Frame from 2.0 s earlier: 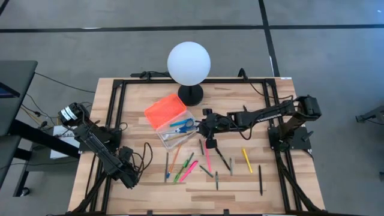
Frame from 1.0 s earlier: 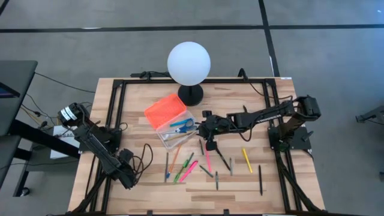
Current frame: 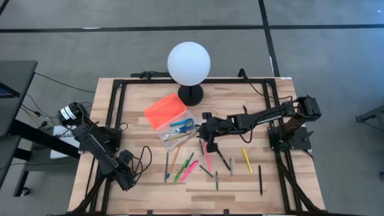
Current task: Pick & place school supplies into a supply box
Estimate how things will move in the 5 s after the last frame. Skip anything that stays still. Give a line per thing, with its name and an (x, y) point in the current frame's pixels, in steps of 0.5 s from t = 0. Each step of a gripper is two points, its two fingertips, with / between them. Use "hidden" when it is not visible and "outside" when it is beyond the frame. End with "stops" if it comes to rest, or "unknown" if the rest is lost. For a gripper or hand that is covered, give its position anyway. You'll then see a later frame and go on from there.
robot's left gripper: (120, 169)/(124, 172) (122, 170)/(127, 173) (120, 173)/(125, 176) (113, 178)/(116, 181) (118, 179)/(119, 181) (128, 176)/(129, 179) (131, 172)/(132, 175) (132, 180)/(136, 186) (130, 180)/(133, 188) (130, 181)/(133, 187) (131, 184)/(132, 186)

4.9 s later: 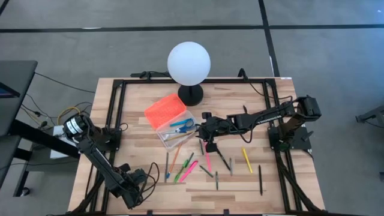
robot's left gripper: (131, 184)/(132, 186) (131, 185)/(131, 185) (137, 181)/(137, 182) (151, 159)/(152, 160) (166, 132)/(166, 133) (172, 125)/(173, 126) (171, 124)/(172, 125) (169, 120)/(170, 125) (172, 132)/(173, 137) (162, 145)/(165, 150) (160, 144)/(163, 148)
robot's right gripper: (196, 136)/(195, 132) (196, 136)/(195, 132) (196, 136)/(195, 132) (196, 136)/(195, 132) (197, 136)/(196, 132) (202, 136)/(201, 132) (210, 134)/(210, 130) (219, 137)/(220, 133) (240, 126)/(243, 124) (251, 119)/(254, 117) (248, 113)/(250, 112)

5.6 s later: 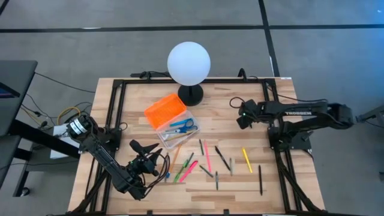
black pen: (248, 117) (248, 117) (248, 117) (248, 118) hidden hidden (208, 125) (191, 124) (184, 123) (182, 127) (180, 133)
robot's right gripper: (247, 117)/(251, 114) (246, 117)/(252, 114) (245, 119)/(249, 117) (245, 120)/(245, 119) (244, 120)/(245, 120) (238, 129)/(238, 129) (212, 126)/(212, 126) (192, 124)/(192, 123) (186, 124)/(186, 123) (185, 129)/(185, 127) (187, 130)/(187, 125)

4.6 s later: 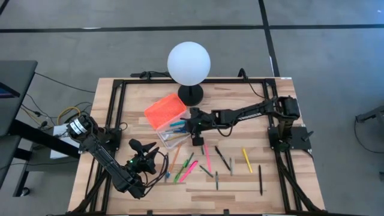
robot's left gripper: (156, 142)/(159, 146) (155, 143)/(158, 147) (153, 145)/(156, 150) (155, 155)/(159, 158) (164, 161)/(168, 164) (163, 162)/(167, 165) (165, 163)/(169, 166) (164, 164)/(168, 166) (161, 166)/(165, 168) (156, 169)/(159, 172) (154, 173)/(155, 175)
robot's right gripper: (185, 130)/(185, 127) (191, 131)/(190, 126) (207, 132)/(207, 127) (212, 124)/(213, 119) (212, 126)/(212, 121) stops

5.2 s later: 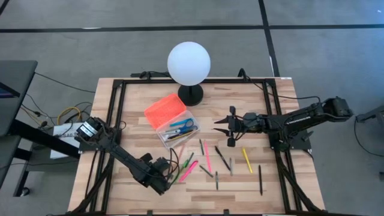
gray pen: (170, 166) (170, 166) (170, 166) (181, 145) hidden hidden (176, 130) stops
robot's left gripper: (154, 173)/(155, 174) (153, 172)/(153, 173) (148, 163)/(149, 164) (164, 141)/(165, 142) (174, 126)/(174, 127) (173, 124)/(173, 125) (171, 120)/(172, 124) (169, 131)/(170, 135) (169, 148)/(170, 151) (176, 155)/(178, 158) (181, 165)/(181, 168)
robot's right gripper: (214, 128)/(214, 123) (214, 128)/(214, 123) (214, 128)/(214, 123) (214, 128)/(214, 123) (215, 130)/(215, 125) (216, 130)/(216, 125) (216, 131)/(216, 126) (217, 138)/(217, 133) (220, 144)/(221, 140) (223, 148)/(224, 144) (229, 146)/(231, 143)

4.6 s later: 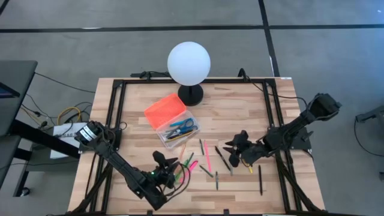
yellow marker: (247, 160) hidden hidden hidden hidden hidden hidden (233, 154) (220, 147) (204, 137) (189, 128)
robot's left gripper: (178, 158)/(179, 161) (181, 166)/(181, 169) (181, 166)/(181, 169) (182, 164)/(182, 168) (182, 164)/(182, 168) (182, 164)/(182, 168) (182, 164)/(182, 167) (182, 164)/(182, 167) (170, 161)/(171, 164) (168, 162)/(168, 165) (167, 162)/(168, 165)
robot's right gripper: (223, 148)/(225, 144) (231, 146)/(234, 143) (239, 151)/(242, 148) (244, 154)/(248, 152) (247, 159)/(250, 156) (249, 162)/(252, 159) (247, 158)/(247, 158) (235, 153)/(236, 152) (223, 145)/(223, 144) (200, 134)/(200, 133) (185, 128)/(185, 127)

